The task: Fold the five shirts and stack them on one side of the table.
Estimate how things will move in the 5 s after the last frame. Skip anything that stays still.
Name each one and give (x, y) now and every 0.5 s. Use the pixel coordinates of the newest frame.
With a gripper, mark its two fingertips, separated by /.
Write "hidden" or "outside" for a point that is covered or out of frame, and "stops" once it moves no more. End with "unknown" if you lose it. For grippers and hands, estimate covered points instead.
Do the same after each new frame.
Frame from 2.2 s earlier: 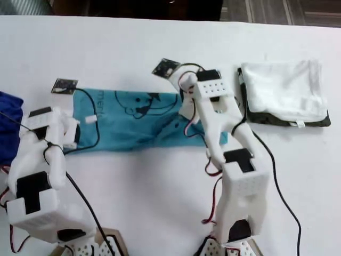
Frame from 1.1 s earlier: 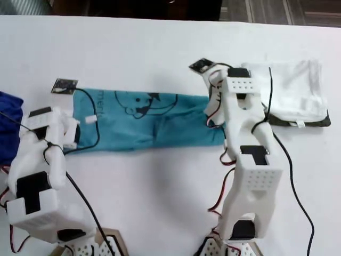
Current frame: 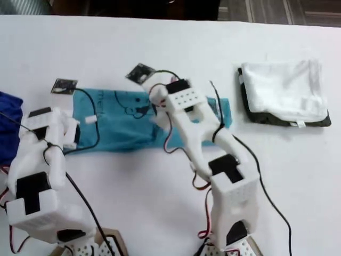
teal printed shirt: (147, 121) (147, 121) (147, 121) (147, 121) (147, 121) (147, 121) (147, 121) (146, 120) (135, 120) (124, 121) (129, 121)
left gripper: (75, 142)/(70, 142) (75, 142)/(70, 142) (75, 142)/(70, 142) (75, 142)/(70, 142) (74, 141)/(69, 141) (72, 137)/(64, 137) (74, 129)/(61, 129) (73, 125)/(63, 125) (62, 124)/(56, 124) (56, 121)/(51, 121) (82, 113)/(77, 113)
right gripper: (159, 126)/(164, 124) (153, 135)/(158, 133) (177, 114)/(182, 112) (224, 164)/(230, 164) (230, 190)/(235, 191) stops

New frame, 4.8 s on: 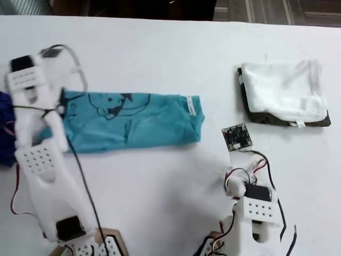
teal printed shirt: (122, 122) (139, 121) (156, 119) (160, 119) (163, 118) stops
left gripper: (63, 115)/(58, 115) (111, 110)/(105, 109) (158, 106)/(153, 103) (177, 105)/(172, 103) (190, 106)/(184, 103) (195, 109)/(187, 105) (200, 112)/(189, 107) (149, 91)/(138, 89) (114, 95)/(102, 95) (75, 119)/(63, 121) (51, 141)/(40, 144)
right gripper: (229, 191)/(234, 192) (230, 189)/(236, 190) (232, 188)/(238, 189) (232, 188)/(238, 189) (232, 188)/(238, 189) (232, 188)/(238, 189) (232, 188)/(238, 189) (232, 186)/(239, 188) (220, 164)/(227, 164) (186, 130)/(192, 128) (156, 117)/(162, 115)

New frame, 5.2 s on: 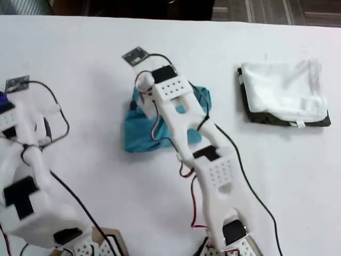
teal printed shirt: (165, 118) (165, 118) (165, 118) (165, 118) (166, 118) (168, 118) (169, 120) (170, 121) stops
left gripper: (48, 148)/(37, 151) (50, 150)/(39, 153) (53, 152)/(41, 156) (53, 152)/(41, 156) (53, 152)/(41, 156) (52, 151)/(41, 155) (52, 151)/(41, 155) (52, 151)/(41, 154) (54, 149)/(42, 153) (57, 146)/(45, 149) (69, 139)/(57, 141)
right gripper: (148, 117)/(154, 115) (156, 117)/(162, 114) (165, 116)/(170, 114) (164, 117)/(168, 115) (168, 120)/(172, 118) (180, 124)/(185, 123) (182, 124)/(187, 122) (183, 131)/(188, 130) (187, 145)/(192, 143) (186, 138)/(191, 136) (194, 139)/(199, 138)

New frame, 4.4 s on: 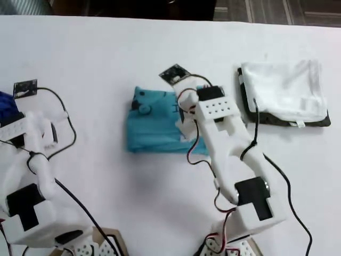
left gripper: (55, 147)/(43, 151) (67, 141)/(55, 143) (93, 127)/(82, 128) (142, 104)/(131, 103) (154, 99)/(144, 97) (148, 99)/(137, 98) (141, 96)/(131, 95) (140, 94)/(129, 93) (138, 100)/(128, 99) (138, 101)/(128, 100) (130, 98)/(119, 97)
right gripper: (184, 138)/(189, 136) (192, 139)/(197, 137) (201, 144)/(206, 143) (210, 155)/(215, 154) (209, 154)/(215, 153) (208, 153)/(213, 152) (208, 145)/(213, 143) (202, 139)/(207, 138) (193, 146)/(199, 144) (193, 148)/(199, 147) (201, 117)/(206, 116)

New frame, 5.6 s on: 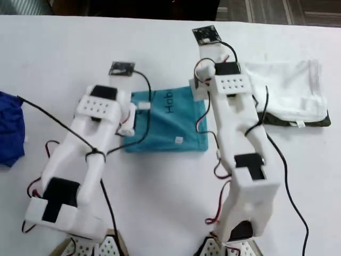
left gripper: (129, 137)/(119, 134) (136, 143)/(127, 140) (133, 150)/(123, 147) (131, 155)/(121, 152) (135, 148)/(125, 145) (137, 144)/(127, 142) (130, 149)/(120, 146) (128, 141)/(118, 138) (129, 114)/(119, 113) (131, 113)/(121, 111) (130, 108)/(120, 107)
right gripper: (197, 100)/(202, 99) (194, 101)/(200, 100) (194, 100)/(200, 99) (194, 99)/(200, 98) (194, 100)/(199, 98) (193, 100)/(199, 99) (193, 101)/(199, 100) (194, 100)/(199, 99) (193, 115)/(198, 114) (192, 148)/(198, 147) (200, 138)/(206, 136)

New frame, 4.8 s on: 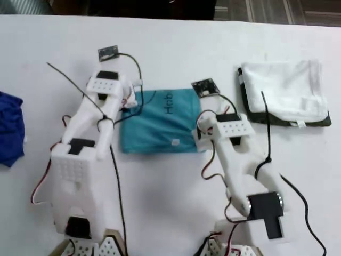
teal printed shirt: (164, 122) (164, 122) (164, 122) (164, 122) (161, 122) (180, 110) (204, 93) (243, 83) (268, 77) (281, 74) (280, 77)
left gripper: (131, 113)/(121, 111) (127, 102)/(117, 100) (102, 108)/(91, 109) (93, 111)/(82, 113) (84, 114)/(73, 115) stops
right gripper: (199, 150)/(205, 148) (201, 119)/(207, 118) (186, 115)/(202, 114) (183, 118)/(196, 116) (181, 122)/(187, 121) (195, 110)/(200, 109) (213, 94)/(218, 93) (246, 92)/(251, 93) (274, 89)/(280, 90) (296, 87)/(301, 89) (299, 87)/(305, 89)

